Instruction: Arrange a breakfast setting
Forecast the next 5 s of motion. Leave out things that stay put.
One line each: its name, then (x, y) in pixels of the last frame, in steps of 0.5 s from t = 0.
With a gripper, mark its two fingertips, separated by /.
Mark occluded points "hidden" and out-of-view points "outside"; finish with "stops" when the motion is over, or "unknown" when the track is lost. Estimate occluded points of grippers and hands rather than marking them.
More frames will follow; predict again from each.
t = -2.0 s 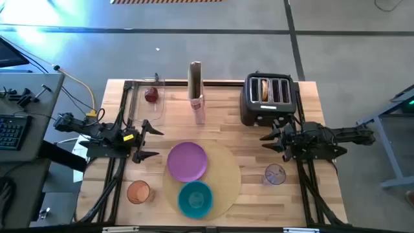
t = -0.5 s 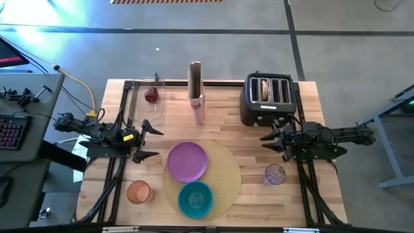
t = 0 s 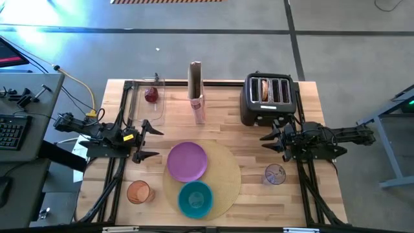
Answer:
robot's left gripper: (164, 136)/(160, 154) (164, 135)/(160, 154) (164, 133)/(161, 151) (164, 131)/(161, 149) (164, 133)/(161, 150) (162, 123)/(163, 139) (154, 110)/(161, 122) (154, 110)/(161, 121) (149, 108)/(158, 115) (144, 100)/(153, 109) (126, 85)/(137, 93)

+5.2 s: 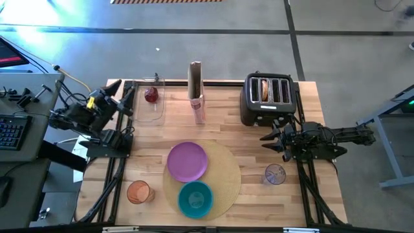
robot's left gripper: (122, 80)/(135, 89) (116, 71)/(136, 79) (111, 65)/(133, 69) (142, 64)/(162, 73) (160, 67)/(176, 79) (146, 57)/(164, 66) (142, 61)/(159, 68) (142, 70)/(158, 76) (140, 79)/(155, 85) (142, 87)/(156, 92) (142, 90)/(157, 94)

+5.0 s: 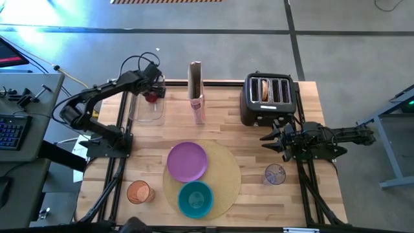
robot's left gripper: (142, 90)/(157, 94) (143, 93)/(158, 97) (144, 94)/(158, 97) (143, 94)/(158, 97) (144, 94)/(158, 97) (144, 94)/(159, 97) (143, 96)/(156, 98) (145, 98)/(158, 100) (146, 97)/(158, 100) (147, 97)/(159, 100) (146, 93)/(158, 96)

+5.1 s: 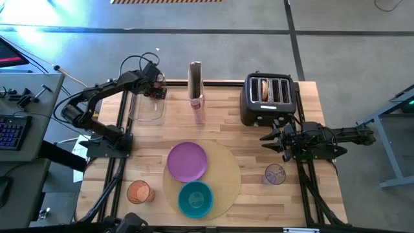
red apple: (152, 89) (153, 90) (153, 90) (153, 91) (154, 91) (155, 90) (156, 90) (154, 92) (152, 93) (150, 95) (151, 101)

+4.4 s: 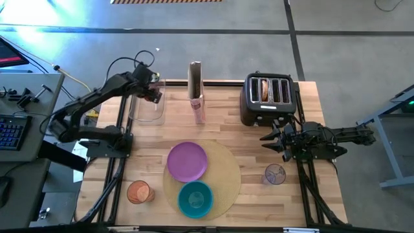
red apple: (150, 94) (151, 100) (152, 106) (150, 110) stops
robot's left gripper: (145, 91)/(154, 96) (148, 97)/(157, 103) (146, 96)/(155, 101) (144, 98)/(154, 101) (141, 99)/(153, 101) (138, 105)/(153, 106) (137, 108)/(152, 109) (138, 109)/(153, 110) (139, 114)/(154, 111) stops

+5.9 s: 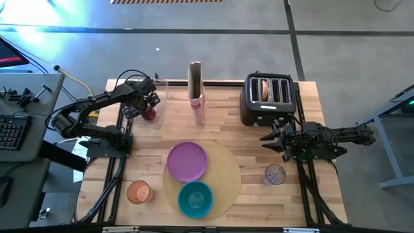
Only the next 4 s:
red apple: (148, 113) (151, 109) (154, 106) (158, 107) (169, 124) (178, 140) (180, 150) (180, 154) (179, 157)
robot's left gripper: (141, 113)/(150, 108) (142, 113)/(151, 109) (143, 108)/(152, 104) (154, 101)/(162, 99) (168, 113)/(175, 117) (176, 136)/(182, 142) (178, 145)/(185, 151) (177, 150)/(185, 155) (176, 152)/(185, 157)

